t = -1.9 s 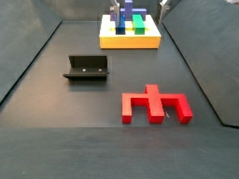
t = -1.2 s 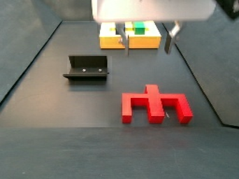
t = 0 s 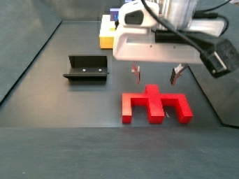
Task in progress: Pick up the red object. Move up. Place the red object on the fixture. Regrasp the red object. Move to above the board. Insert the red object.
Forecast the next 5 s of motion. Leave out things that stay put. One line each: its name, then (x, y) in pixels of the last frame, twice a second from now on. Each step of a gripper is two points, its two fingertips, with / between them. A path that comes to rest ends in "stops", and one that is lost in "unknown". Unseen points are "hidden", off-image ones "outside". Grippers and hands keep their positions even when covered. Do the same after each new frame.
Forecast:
red three-pronged block: (155, 104) (155, 104) (156, 104) (159, 104) (158, 102) (158, 100) (159, 98) (156, 85) (140, 64) (123, 46) (108, 40)
gripper: (138, 82)/(170, 83) (139, 90)/(169, 92) (139, 93)/(168, 94) (147, 93)/(160, 94) (146, 92)/(160, 92) (147, 90)/(160, 90) (146, 89)/(159, 89) (148, 75)/(163, 76) (129, 55)/(143, 55) (114, 36)/(128, 36) (101, 30)/(115, 30)

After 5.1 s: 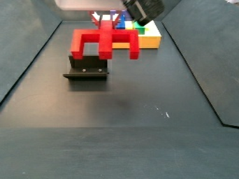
red three-pronged block: (105, 40) (97, 40) (90, 43) (83, 51) (84, 59) stops
gripper: (99, 30)/(113, 30) (92, 28)/(105, 28) (84, 26)/(97, 26) (77, 38)/(90, 38) (77, 44)/(89, 45) (67, 39)/(95, 38) (67, 36)/(95, 37) (66, 34)/(93, 40) (69, 35)/(97, 36) (63, 31)/(92, 32) (64, 36)/(92, 36)

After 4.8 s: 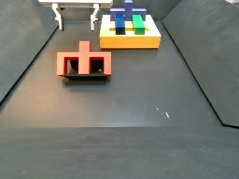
red three-pronged block: (84, 60) (84, 60) (84, 60) (84, 60) (85, 60) (86, 59) (85, 59) (79, 26) hidden hidden hidden
gripper: (62, 30)/(91, 30) (66, 43)/(93, 42) (70, 49)/(97, 48) (70, 51)/(97, 51) (78, 51)/(90, 51) (80, 51)/(92, 50) (79, 50)/(91, 50) (72, 18)/(86, 18) outside outside outside

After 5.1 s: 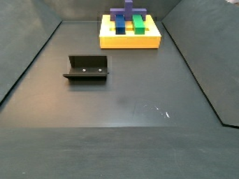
red three-pronged block: hidden hidden (128, 1) (129, 3) (128, 6) (128, 8) (129, 9) (131, 9) (130, 9) (129, 11) (130, 14)
gripper: outside outside outside outside outside outside (124, 1)/(134, 1) (126, 0)/(136, 1) (125, 0)/(136, 1) (125, 4)/(135, 4) (125, 7)/(135, 7)

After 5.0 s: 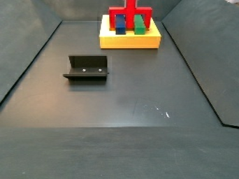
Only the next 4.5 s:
red three-pronged block: (130, 14) (130, 17) (130, 18) (130, 18) (131, 18) (130, 18) (130, 18) (130, 18) (130, 20) (130, 23)
gripper: (125, 7)/(135, 7) (125, 9)/(134, 9) (125, 10)/(135, 10) (124, 10)/(134, 10) (125, 10)/(135, 10) (124, 9)/(134, 10) (124, 9)/(134, 10) (125, 10)/(134, 10) (125, 10)/(135, 10) (125, 16)/(134, 16)

